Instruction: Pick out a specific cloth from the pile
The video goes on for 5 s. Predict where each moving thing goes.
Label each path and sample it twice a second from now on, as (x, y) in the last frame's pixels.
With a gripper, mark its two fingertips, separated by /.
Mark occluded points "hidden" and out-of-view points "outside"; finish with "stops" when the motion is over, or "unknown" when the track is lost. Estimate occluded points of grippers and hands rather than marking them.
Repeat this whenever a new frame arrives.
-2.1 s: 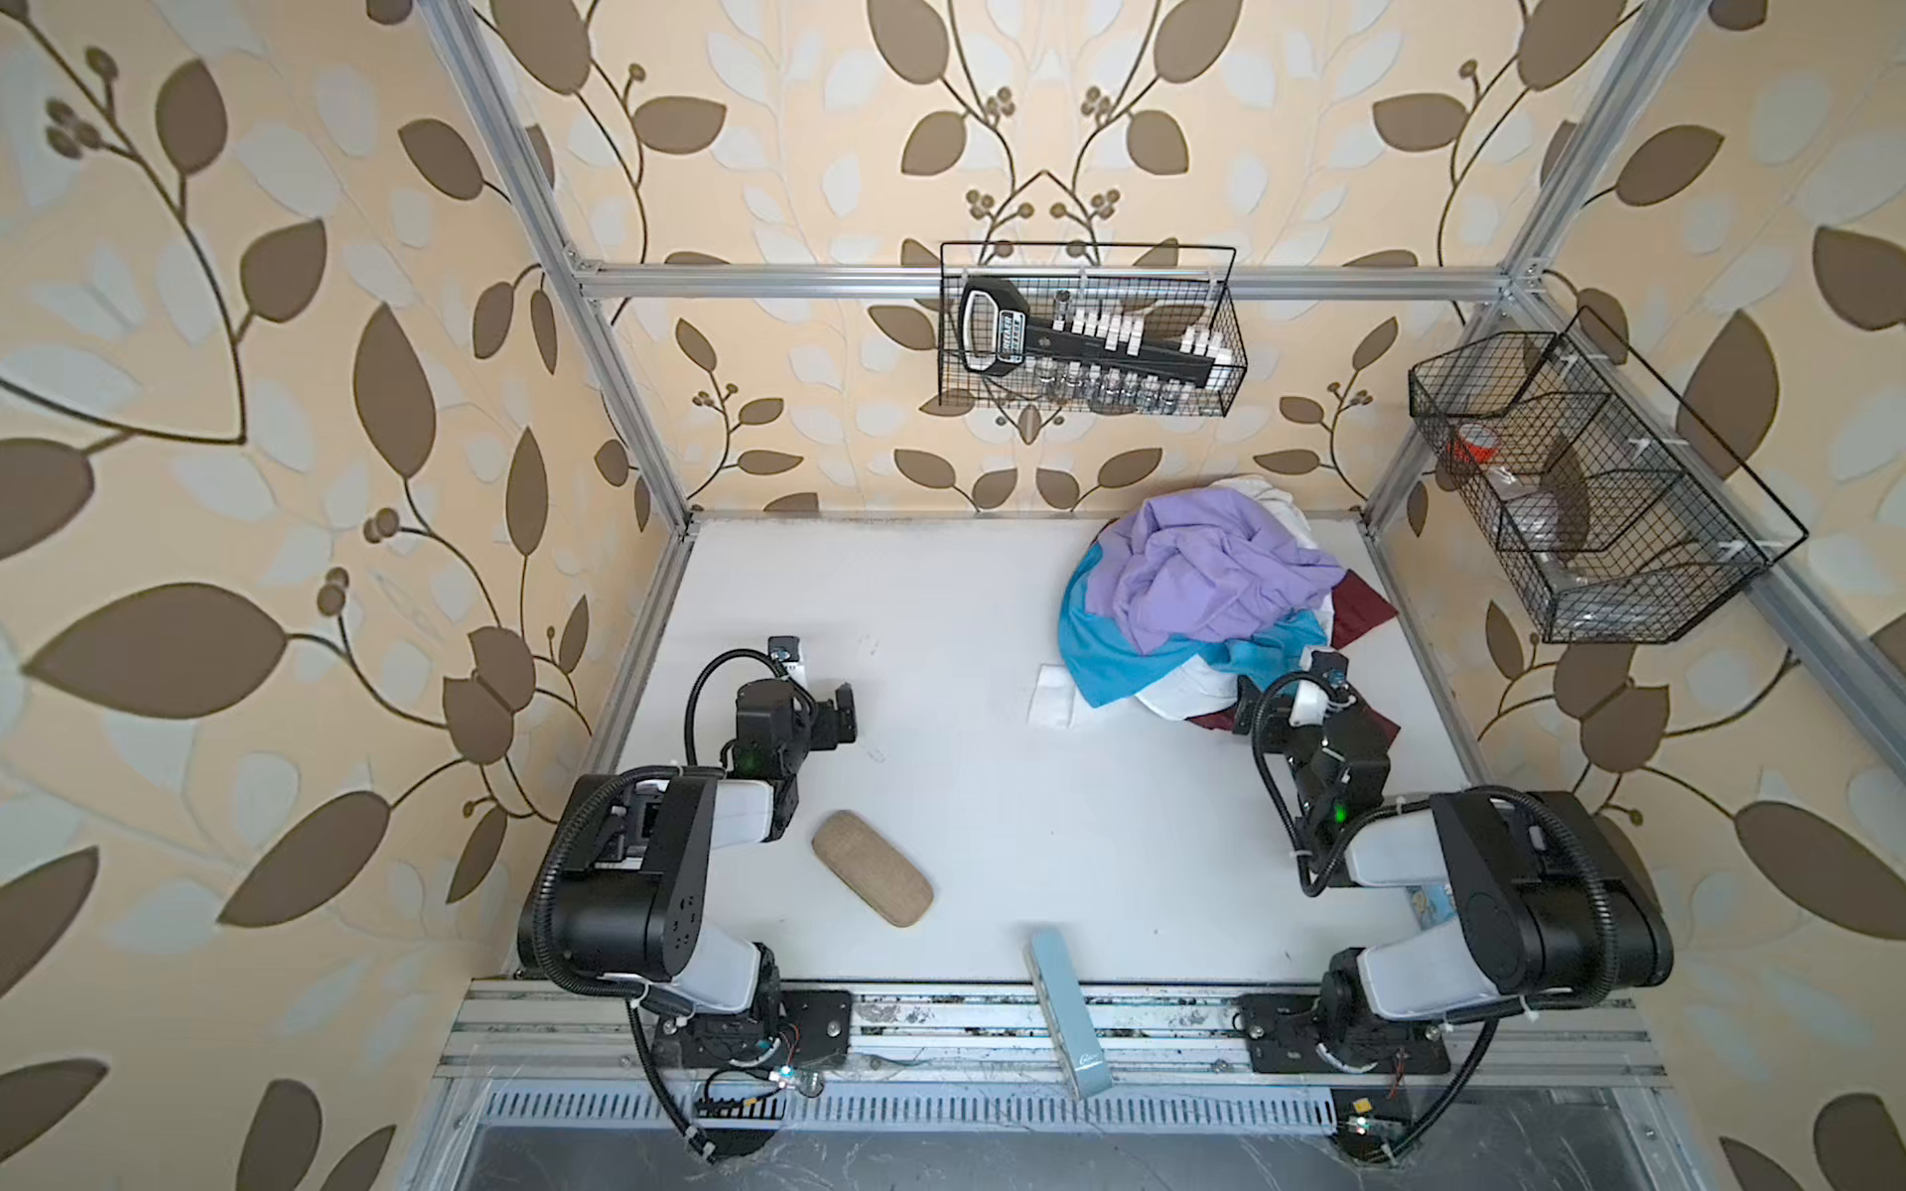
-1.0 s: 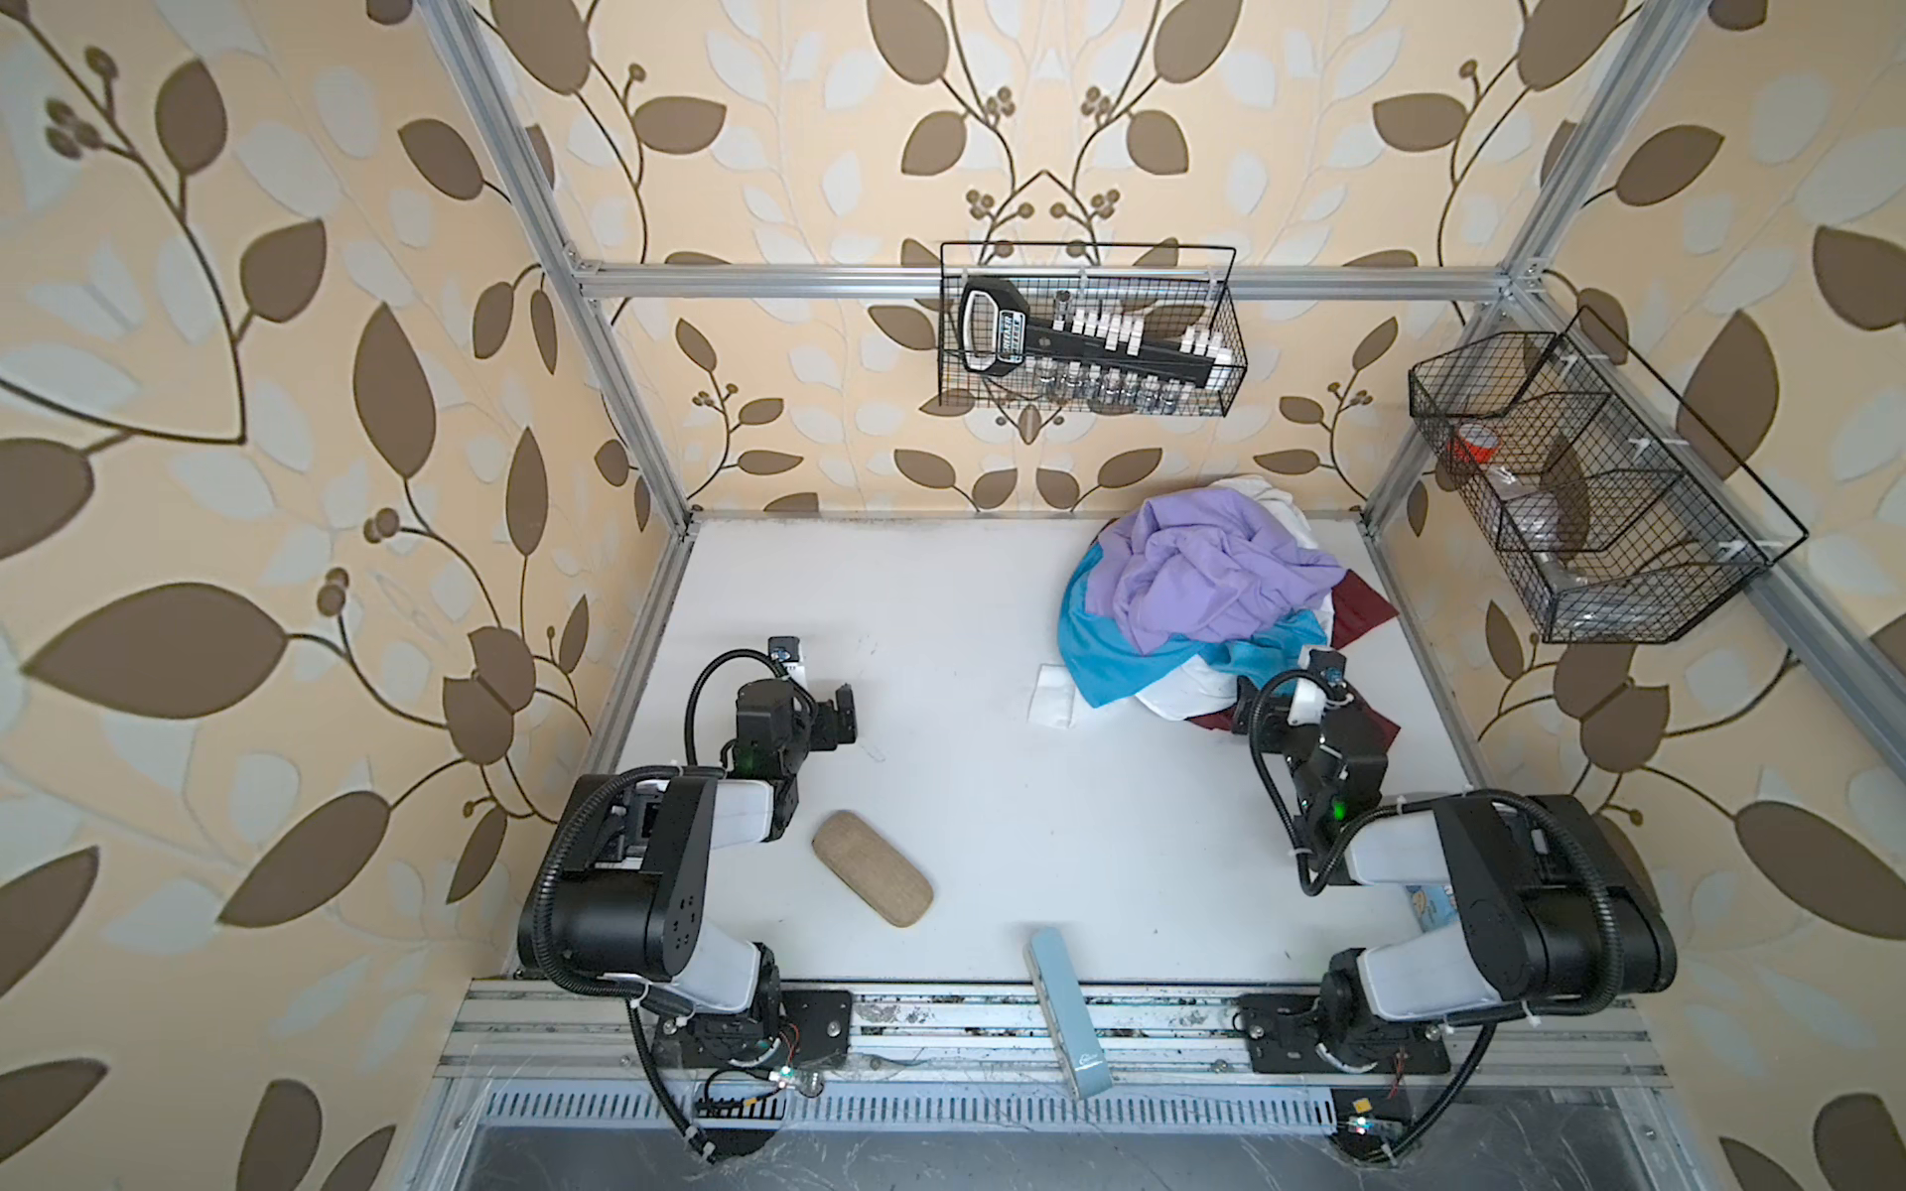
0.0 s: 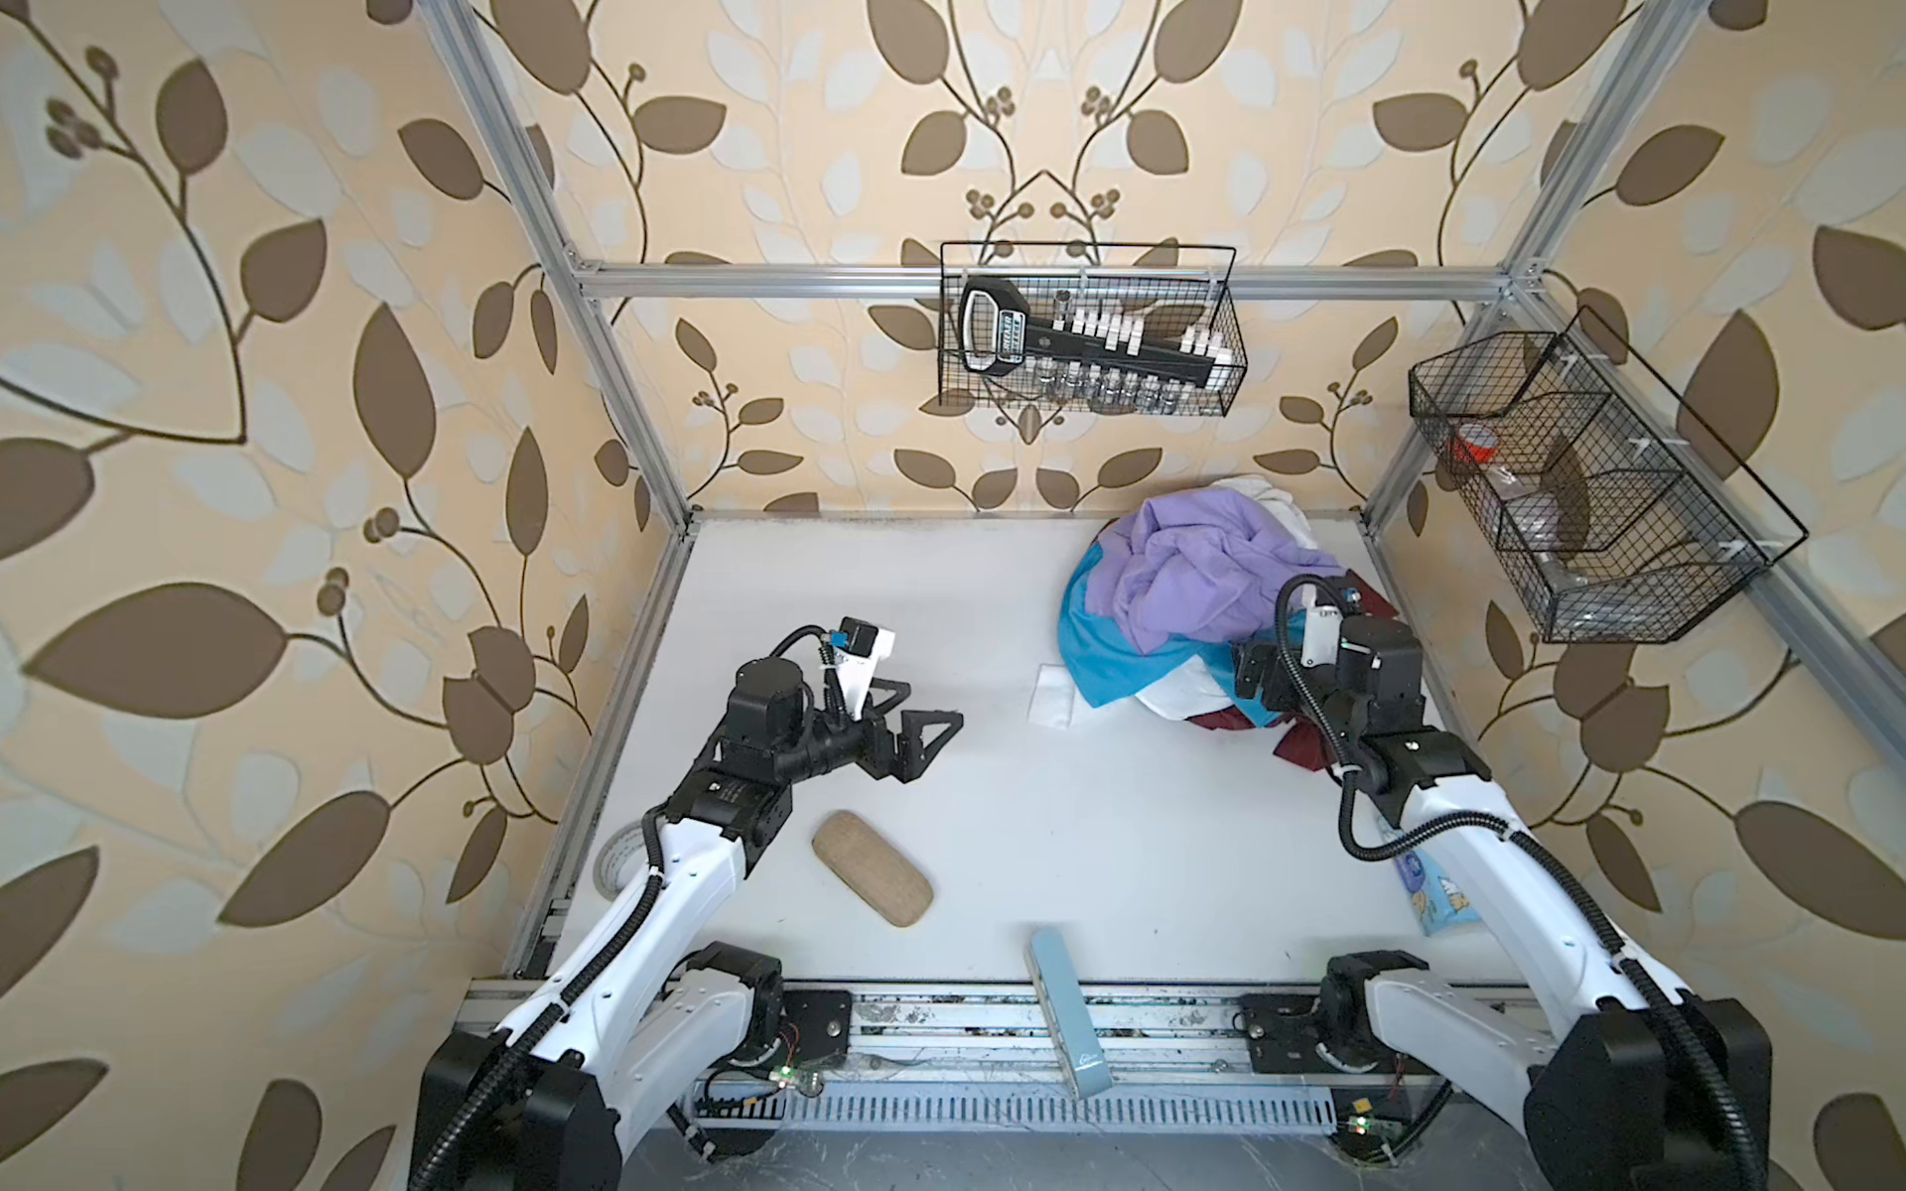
teal cloth: (1182, 619) (1182, 619) (1182, 622) (1185, 607) (1202, 593) (1232, 575) (1259, 562) (1280, 547) (1293, 546) (1300, 549) (1296, 521)
left gripper: (962, 718)/(908, 688) (977, 747)/(935, 706) (980, 753)/(941, 709) (980, 753)/(941, 709) (983, 759)/(944, 711) stops
right gripper: (1239, 646)/(1299, 631) (1224, 670)/(1266, 646) (1239, 667)/(1254, 658) (1278, 591)/(1291, 585) (1331, 539)/(1343, 536) (1378, 477)/(1390, 474) (1404, 434)/(1416, 431) (1421, 390)/(1433, 387) (1423, 360)/(1435, 354) (1432, 319)/(1445, 312) (1442, 264)/(1457, 256)

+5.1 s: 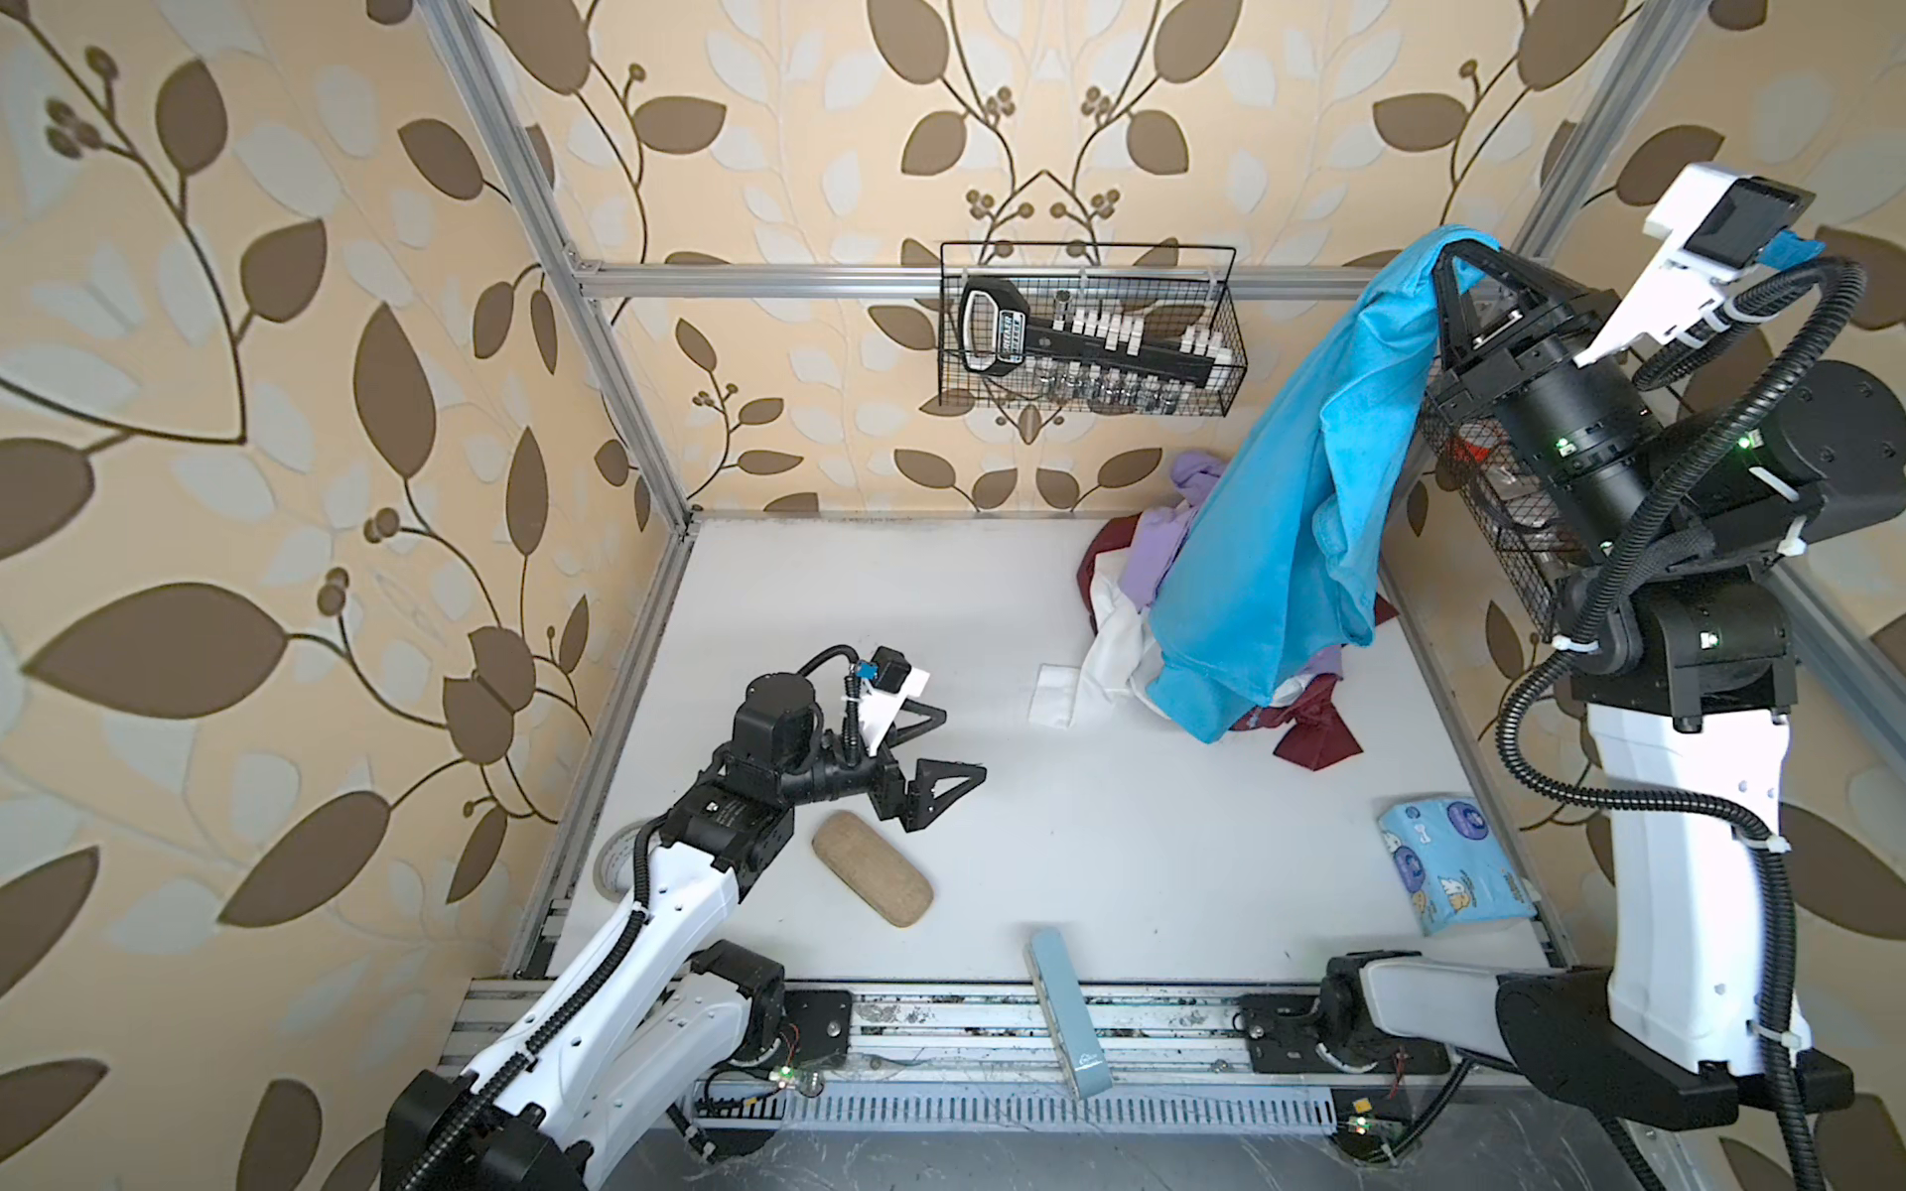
teal cloth: (1296, 515) (1307, 499) (1273, 510) (1107, 536) (912, 569) (865, 618) (854, 651) (842, 662) (834, 660) (824, 645) (816, 630)
left gripper: (986, 771)/(947, 715) (986, 772)/(947, 714) (986, 775)/(947, 712) (987, 781)/(948, 713) (989, 788)/(952, 716) (990, 794)/(955, 719) (992, 799)/(956, 722) stops
right gripper: (1444, 253)/(1459, 244) (1464, 209)/(1479, 197) (1393, 214)/(1407, 202) (1140, 292)/(1151, 282) (922, 385)/(929, 376) (889, 495)/(895, 486) (873, 602)/(878, 593) (863, 645)/(869, 628) (861, 638)/(872, 612) (833, 660)/(841, 640) (806, 683)/(810, 670)

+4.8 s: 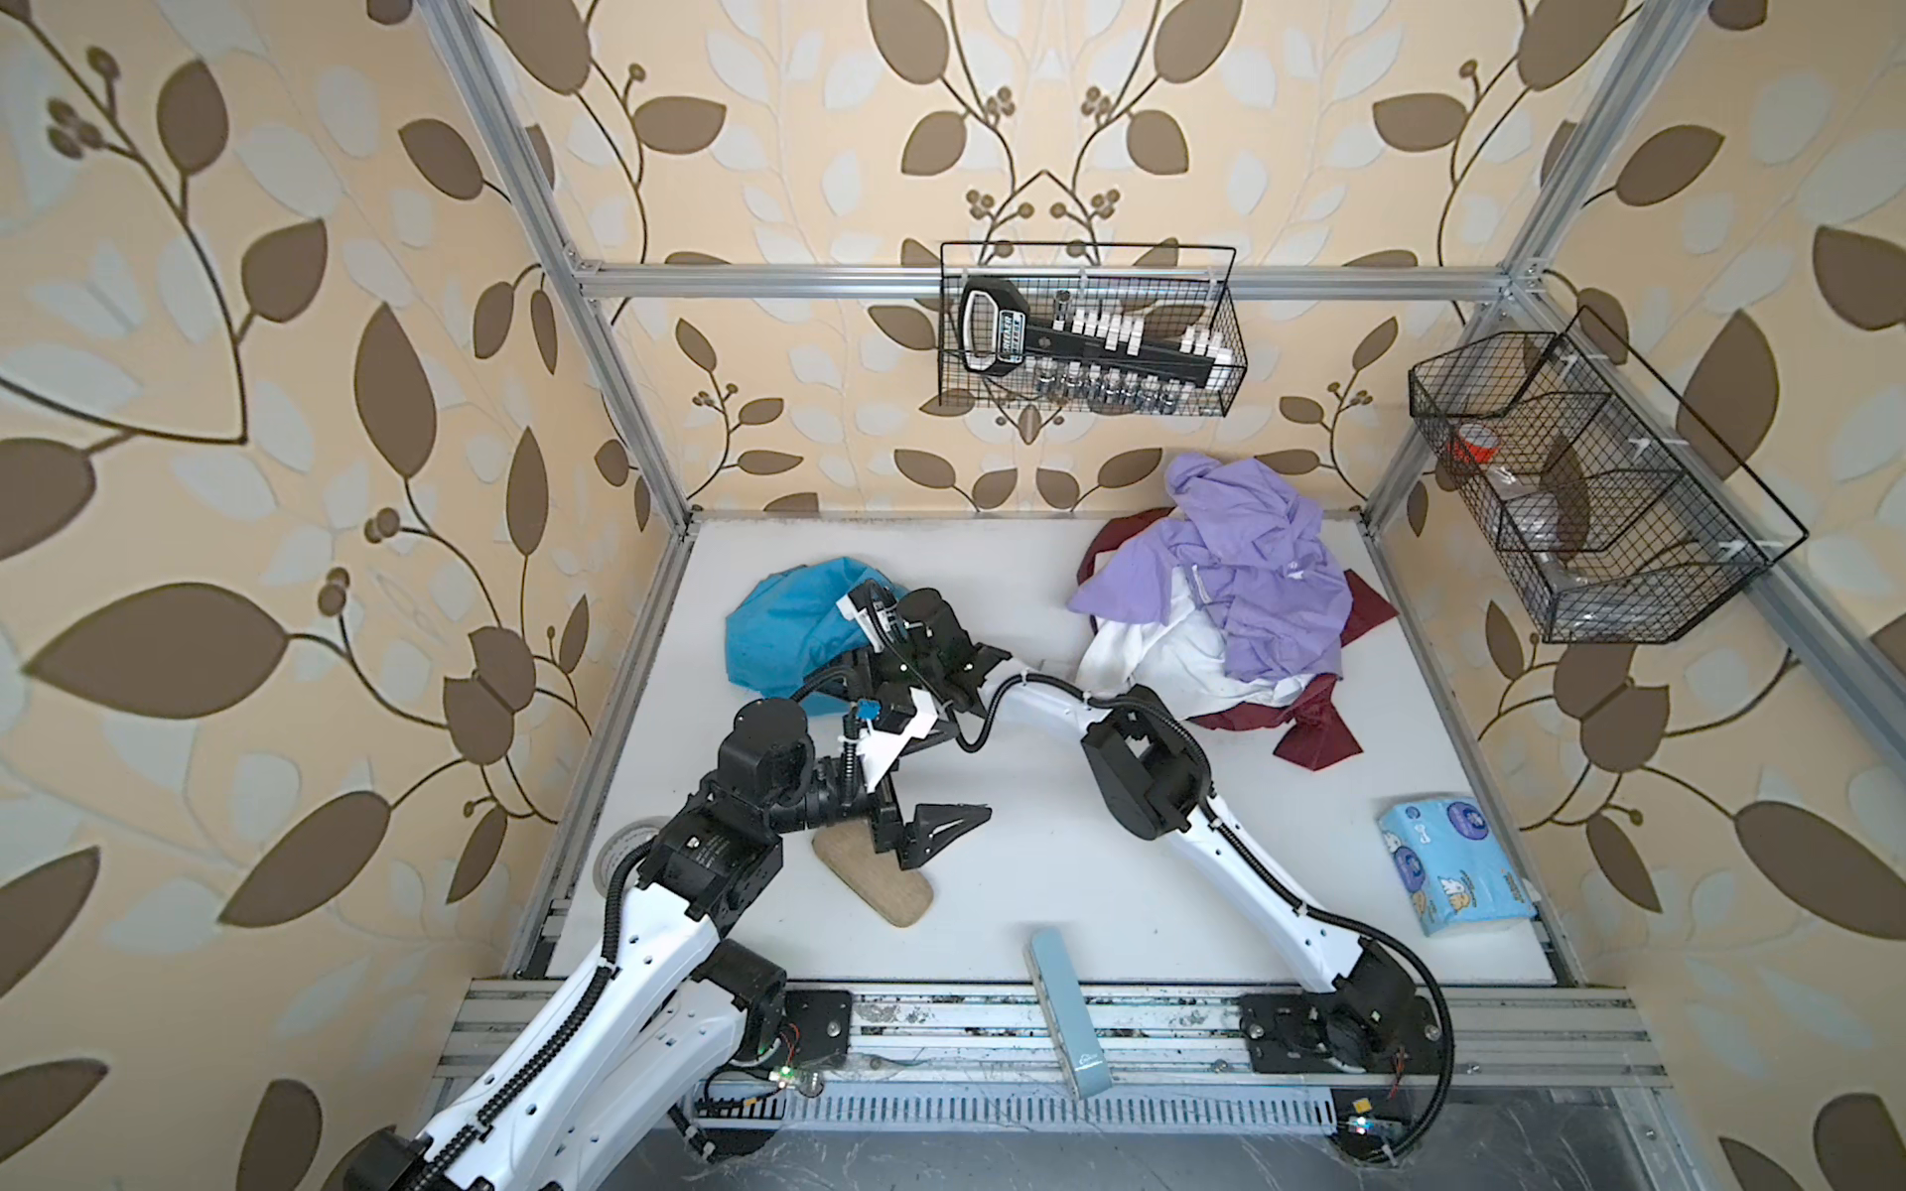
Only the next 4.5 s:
left gripper: (992, 813)/(959, 729) (992, 813)/(959, 729) (995, 821)/(962, 735) (995, 822)/(962, 735) (958, 758)/(899, 703) (873, 684)/(800, 682) (842, 693)/(773, 693) stops
right gripper: (810, 682)/(813, 670) (801, 685)/(804, 670) (798, 676)/(815, 653) (905, 655)/(934, 636) (1076, 647)/(1126, 635) (1209, 649)/(1283, 652) (1243, 669)/(1314, 672) stops

